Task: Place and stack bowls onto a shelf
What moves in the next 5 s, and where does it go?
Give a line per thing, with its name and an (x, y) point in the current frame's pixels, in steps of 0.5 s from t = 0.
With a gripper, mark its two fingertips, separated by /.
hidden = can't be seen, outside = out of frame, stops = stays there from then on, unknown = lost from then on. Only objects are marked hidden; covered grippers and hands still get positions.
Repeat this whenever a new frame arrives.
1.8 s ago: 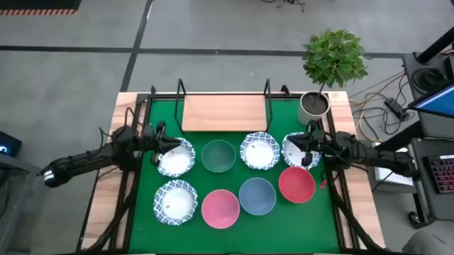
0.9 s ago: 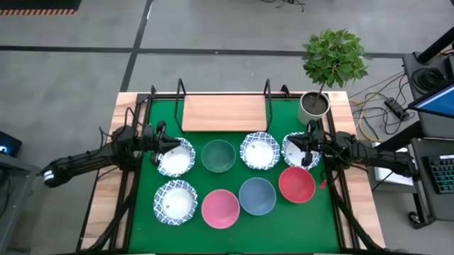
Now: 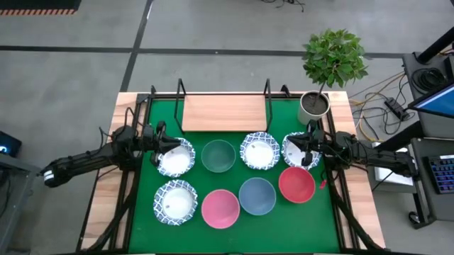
blue-patterned white paper bowl: (175, 157) (175, 157) (175, 157) (175, 157) (175, 157) (175, 157) (175, 157) (175, 157) (175, 157) (178, 157) (194, 156)
robot's left gripper: (181, 142)/(181, 144) (181, 142)/(181, 144) (180, 139)/(180, 141) (167, 124)/(166, 126) (175, 122)/(175, 123) (187, 152)/(188, 153) (185, 171)/(186, 172) (183, 167)/(188, 171) (184, 168)/(188, 172) (185, 170)/(185, 170) (195, 169)/(195, 169)
robot's right gripper: (286, 139)/(286, 139) (286, 139)/(286, 139) (285, 140)/(285, 140) (289, 138)/(289, 138) (284, 128)/(284, 128) (278, 128)/(278, 128) stops

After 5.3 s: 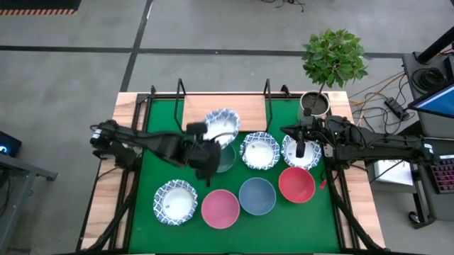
blue-patterned white paper bowl: (221, 129) (210, 107) (201, 102) (200, 108) stops
robot's left gripper: (214, 146)/(214, 146) (205, 116)/(205, 116) (202, 114)/(202, 114) (203, 116)/(204, 119) (208, 122)/(210, 128) (218, 156)/(218, 163) (199, 139)/(201, 146) (188, 131)/(191, 137) stops
robot's right gripper: (280, 129)/(280, 129) (280, 129)/(280, 129) (280, 130)/(280, 130) (280, 130)/(280, 130) (280, 131)/(280, 131) (272, 148)/(272, 148) (247, 151)/(247, 151) (225, 144)/(225, 144) (220, 140)/(220, 139) (220, 143)/(222, 137) (221, 142)/(221, 142)

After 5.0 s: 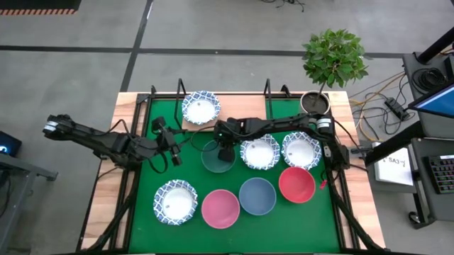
green bowl: (219, 157) (223, 150) (236, 115) (237, 113) (239, 110) stops
robot's left gripper: (188, 130)/(191, 136) (188, 130)/(191, 136) (188, 129)/(191, 136) (189, 129)/(191, 136) (189, 129)/(192, 136) (206, 154)/(207, 159) (199, 187)/(200, 193) (190, 205)/(193, 214) (184, 214)/(187, 223) (184, 217)/(187, 225) (185, 219)/(186, 223)
robot's right gripper: (221, 142)/(221, 142) (225, 132)/(225, 132) (240, 102)/(240, 102) (244, 98)/(245, 97) (246, 102)/(249, 97) (249, 133)/(249, 126) (265, 162)/(264, 156) (271, 164)/(269, 157) stops

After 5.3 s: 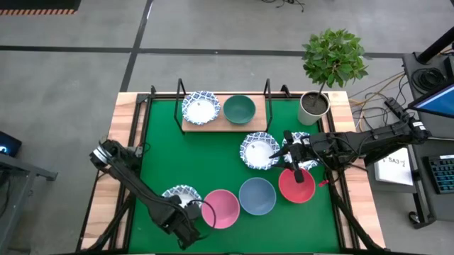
blue-patterned white paper bowl: (180, 208) (206, 158) (208, 105) (204, 101) (201, 99) (200, 104) stops
robot's left gripper: (184, 225)/(184, 225) (205, 180)/(205, 180) (205, 125)/(205, 125) (203, 119)/(203, 119) (202, 111)/(202, 113) (201, 110)/(203, 114) (210, 124)/(211, 129) (228, 159)/(227, 165) (220, 160)/(219, 166) (204, 146)/(205, 152) (201, 145)/(202, 151)
robot's right gripper: (271, 165)/(269, 159) (271, 165)/(269, 158) (271, 165)/(269, 158) (271, 164)/(269, 158) (271, 164)/(269, 158) (271, 164)/(269, 158) (270, 164)/(269, 158) (262, 165)/(262, 160) (254, 175)/(254, 169) (250, 184)/(249, 178) (245, 185)/(244, 179)

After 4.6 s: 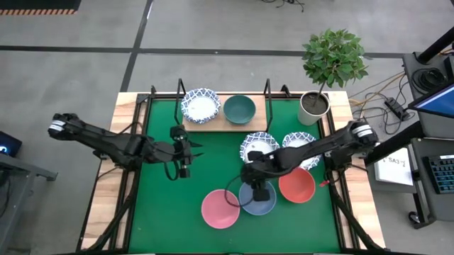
blue bowl: (258, 196) (256, 194) (255, 191) (250, 163) (242, 118) (240, 108) (239, 108) (238, 108) (239, 106) stops
robot's left gripper: (203, 146)/(204, 152) (201, 145)/(202, 151) (203, 145)/(204, 151) (200, 137)/(202, 142) stops
robot's right gripper: (248, 184)/(247, 178) (245, 185)/(244, 180) (250, 182)/(250, 182) (244, 129)/(244, 129) (249, 94)/(249, 94) (247, 94)/(247, 93) (244, 89)/(247, 85) (243, 91)/(243, 91) (246, 86)/(246, 86) (249, 93)/(249, 93) (250, 88)/(250, 88)

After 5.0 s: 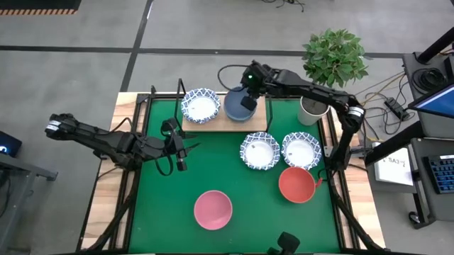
robot's right gripper: (250, 88)/(250, 88) (253, 96)/(253, 96) (242, 82)/(242, 82) (232, 86)/(232, 86) (235, 91)/(235, 91) (232, 87)/(232, 87) (229, 85)/(229, 85) (229, 85)/(229, 85) (233, 87)/(233, 87) (234, 89)/(234, 89) (230, 84)/(230, 84)

